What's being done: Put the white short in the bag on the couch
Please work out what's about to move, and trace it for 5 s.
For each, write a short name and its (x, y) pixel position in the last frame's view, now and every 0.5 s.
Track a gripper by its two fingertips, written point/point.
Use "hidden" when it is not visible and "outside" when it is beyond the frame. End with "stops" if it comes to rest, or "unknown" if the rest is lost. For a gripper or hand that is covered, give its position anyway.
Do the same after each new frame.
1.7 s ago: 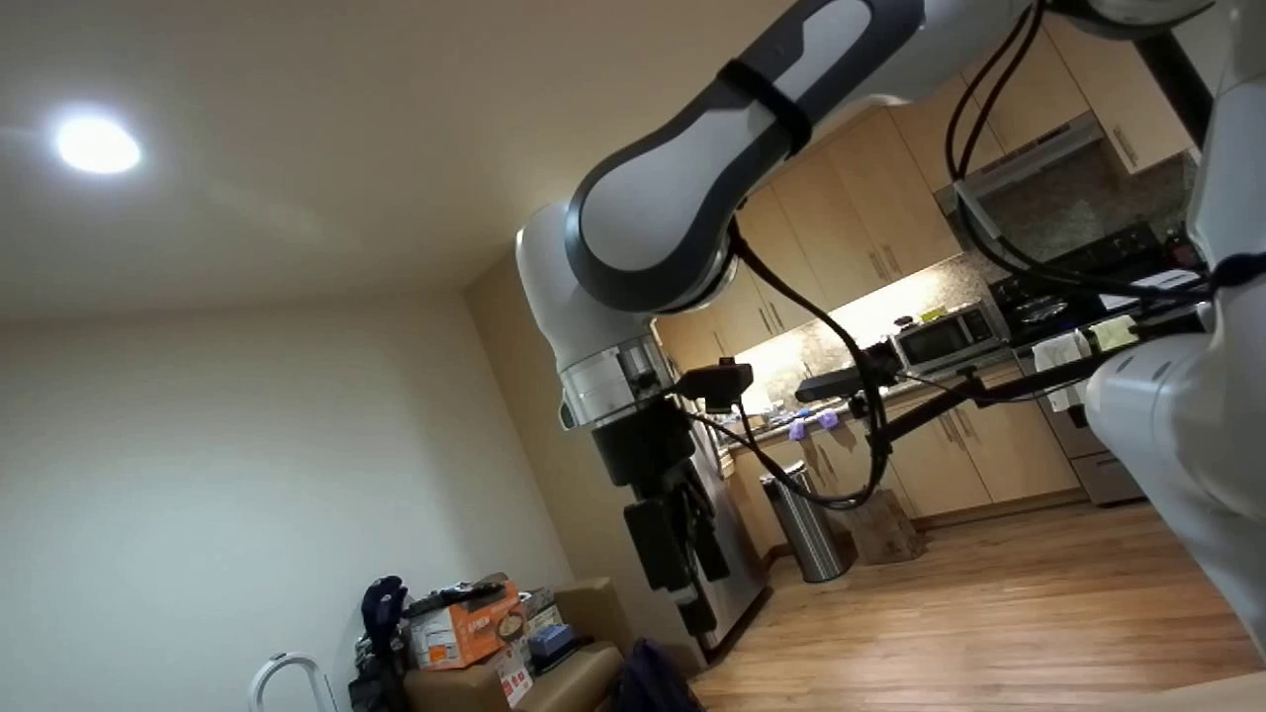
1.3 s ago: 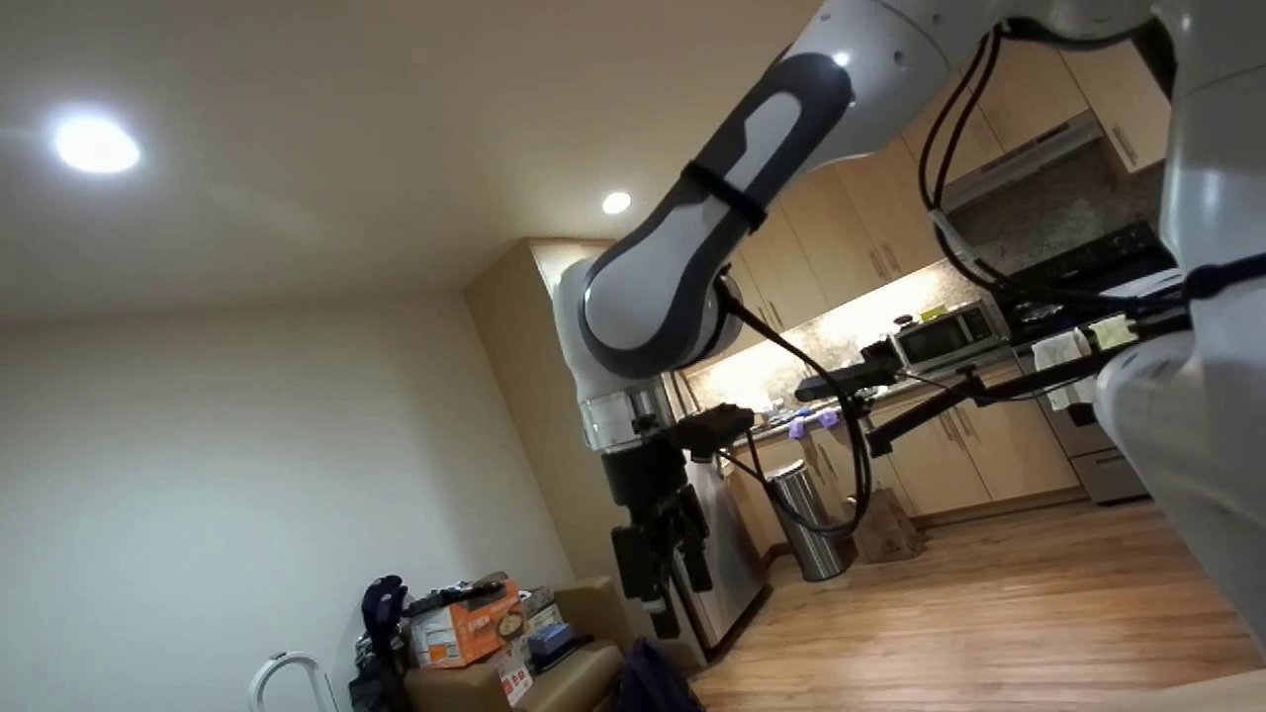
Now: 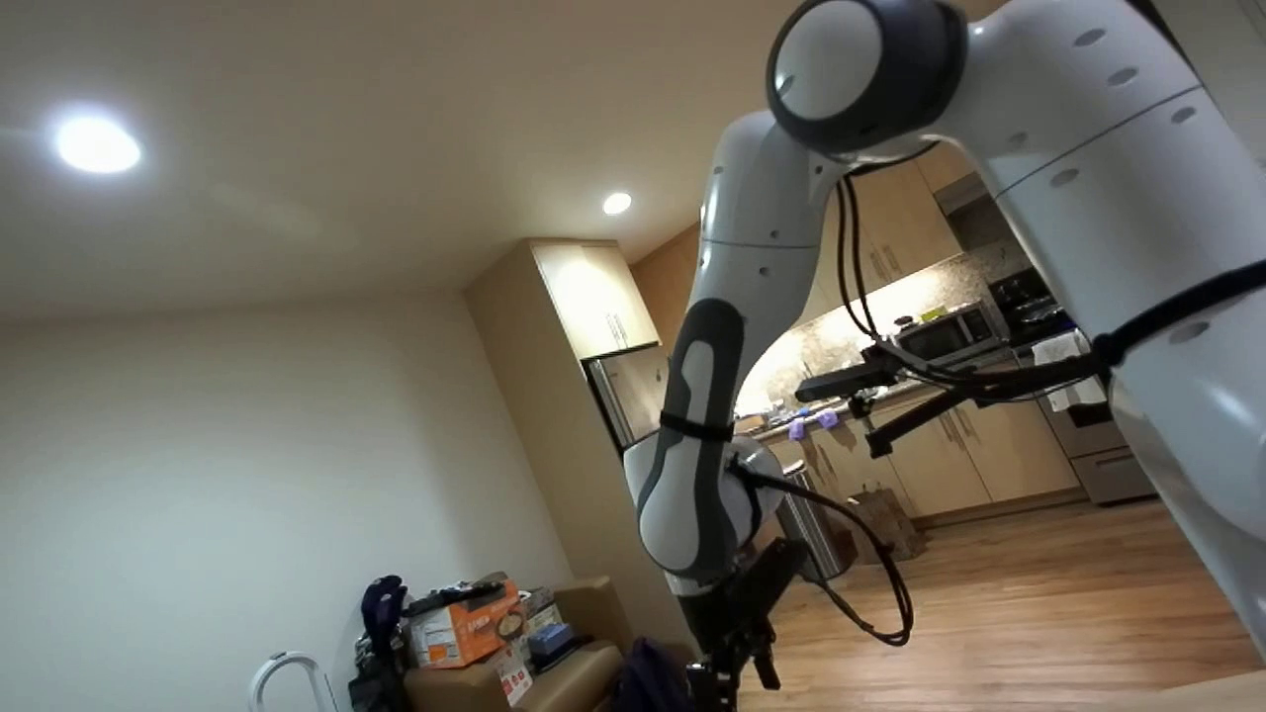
gripper: (772, 688)/outside outside outside outside outside outside outside outside outside outside outside

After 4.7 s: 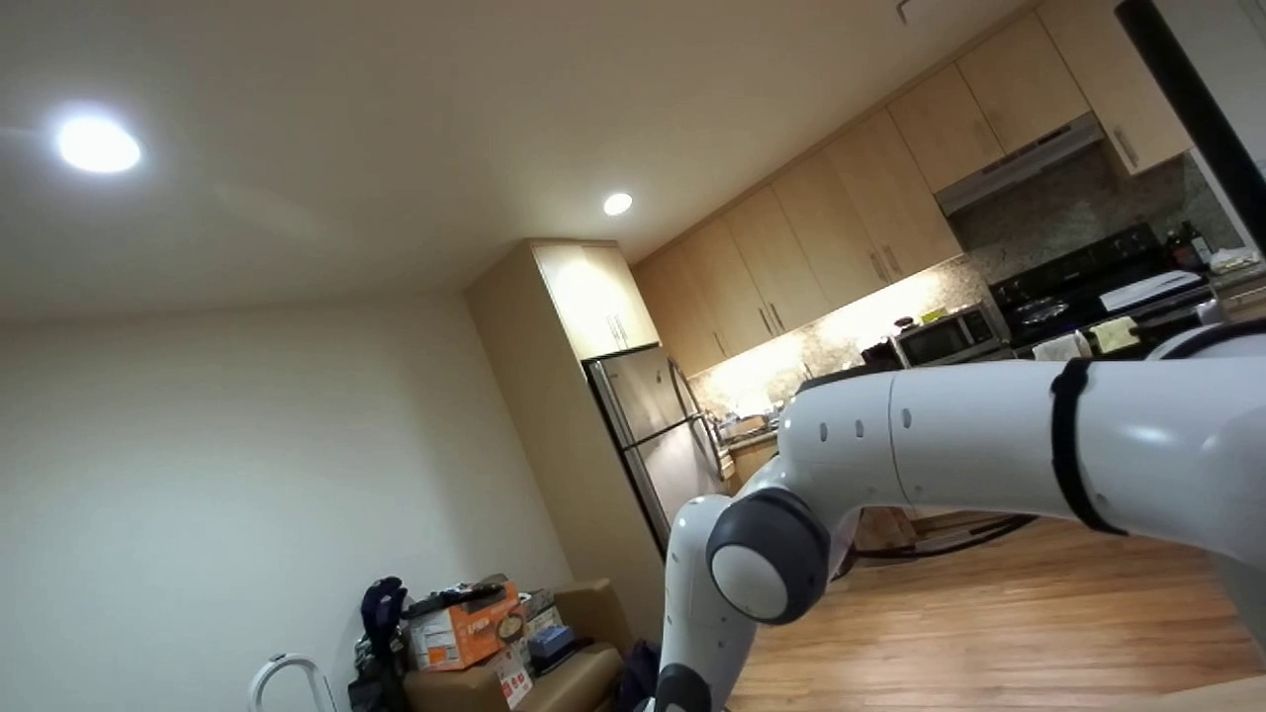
white shorts: hidden hidden hidden hidden (615, 704) (503, 678) (277, 701) hidden hidden hidden hidden
gripper: outside outside outside outside outside (440, 664)/(437, 670) (203, 702)/(197, 710) outside outside outside outside

